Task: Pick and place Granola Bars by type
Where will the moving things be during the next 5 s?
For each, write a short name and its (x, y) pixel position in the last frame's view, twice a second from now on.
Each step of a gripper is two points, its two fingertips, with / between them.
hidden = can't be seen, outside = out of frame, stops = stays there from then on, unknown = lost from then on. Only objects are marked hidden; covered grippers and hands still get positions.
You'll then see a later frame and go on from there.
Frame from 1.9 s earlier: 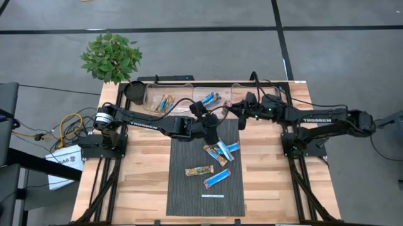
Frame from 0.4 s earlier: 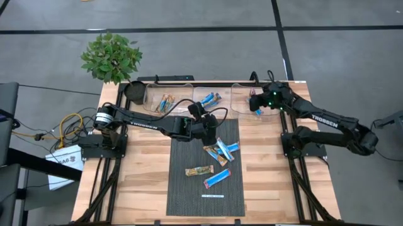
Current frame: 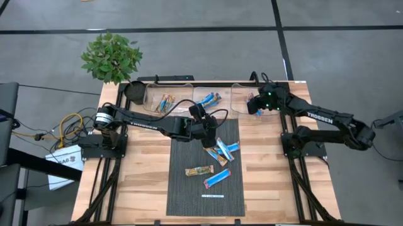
robot's left gripper: (210, 114)/(214, 126) (210, 114)/(215, 126) (210, 115)/(215, 127) (210, 115)/(215, 127) (212, 118)/(216, 130) (218, 135)/(217, 148) (212, 145)/(209, 158) (197, 143)/(196, 156) (180, 149)/(177, 162) (170, 146)/(166, 159) (169, 146)/(166, 159)
robot's right gripper: (250, 101)/(251, 101) (250, 102)/(251, 102) (249, 102)/(252, 101) (246, 102)/(248, 100) (235, 114)/(236, 112) (235, 141)/(234, 138) (235, 153)/(234, 149) (233, 165)/(231, 161) (228, 174)/(226, 170) (227, 176)/(226, 172) (227, 178)/(224, 169)

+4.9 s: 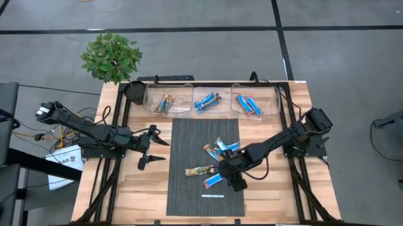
blue granola bar with red ends: (217, 178) (217, 178) (218, 177) (218, 176) (215, 170) (213, 160) (216, 152) (213, 131) (216, 100) (232, 90) (248, 96)
robot's right gripper: (227, 179)/(224, 171) (227, 177)/(224, 169) (227, 178)/(224, 171) (226, 176)/(225, 173) (221, 174)/(220, 171) (220, 161)/(219, 158) (223, 155)/(222, 152) (219, 138)/(218, 135) (221, 103)/(222, 101) (234, 84)/(235, 82) (248, 93)/(250, 91)

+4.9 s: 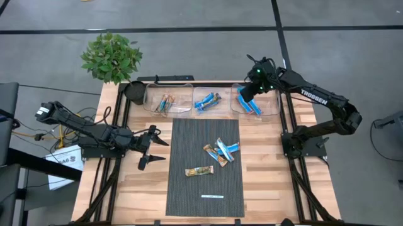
blue granola bar with red ends: (248, 95) (250, 102) (252, 110) (253, 116) stops
robot's left gripper: (169, 146)/(166, 158) (169, 146)/(166, 159) (169, 144)/(167, 156) (169, 143)/(167, 156) (169, 141)/(167, 154) (169, 141)/(168, 154) (169, 141)/(168, 153) (169, 140)/(168, 152) (169, 139)/(168, 151) stops
robot's right gripper: (246, 91)/(248, 90) (248, 95)/(250, 93) (238, 107)/(239, 104) (239, 125)/(239, 123) (247, 137)/(246, 134) (251, 139)/(250, 136) (251, 140)/(251, 137) (250, 144)/(249, 141) stops

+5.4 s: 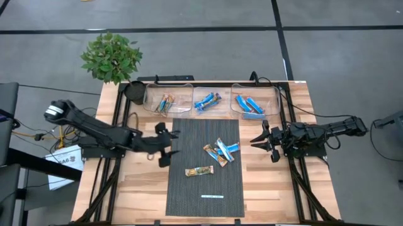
gold and green granola bar: (200, 171) (200, 171) (200, 171) (200, 171) (200, 171) (200, 170) (205, 169) (214, 164) (218, 151) (217, 132) (205, 114)
robot's left gripper: (178, 138)/(180, 150) (194, 160)/(192, 173) (198, 167)/(197, 179) (195, 163)/(196, 174) (196, 164)/(196, 176) (195, 169)/(195, 174) (199, 172)/(199, 175) (211, 166)/(211, 168) (215, 151)/(215, 154) (215, 134)/(215, 137) (207, 115)/(208, 117)

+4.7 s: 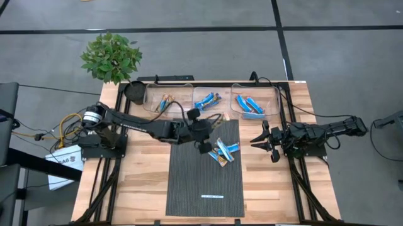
gold and green granola bar: (215, 124) (199, 108) (183, 95) (168, 94) (162, 95) (163, 95) (164, 96) (165, 100) hidden hidden hidden
robot's left gripper: (213, 126)/(214, 129) (200, 109)/(202, 111) (180, 100)/(182, 102) (165, 99)/(167, 101) (161, 98)/(163, 99) (161, 97)/(163, 98) (161, 100)/(163, 102) (160, 99)/(162, 101) (158, 98)/(164, 101) (162, 98)/(167, 102) (186, 109)/(189, 115)

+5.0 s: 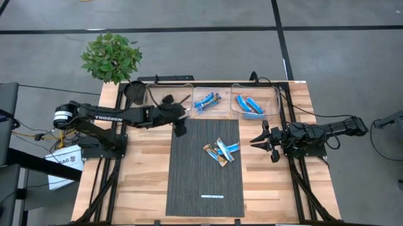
gold and blue granola bar: (215, 155) (215, 155) (215, 155) (215, 155) (215, 155) (215, 155) (215, 156) (215, 156) (217, 156) (218, 156) (225, 156)
robot's left gripper: (186, 109)/(189, 115) (195, 131)/(195, 138) (193, 150)/(191, 157) (202, 149)/(200, 157) (208, 148)/(205, 155) (212, 151)/(209, 156) (214, 148)/(210, 153) (214, 148)/(211, 153) (213, 150)/(211, 152) (213, 150)/(212, 152) (220, 153)/(219, 155)

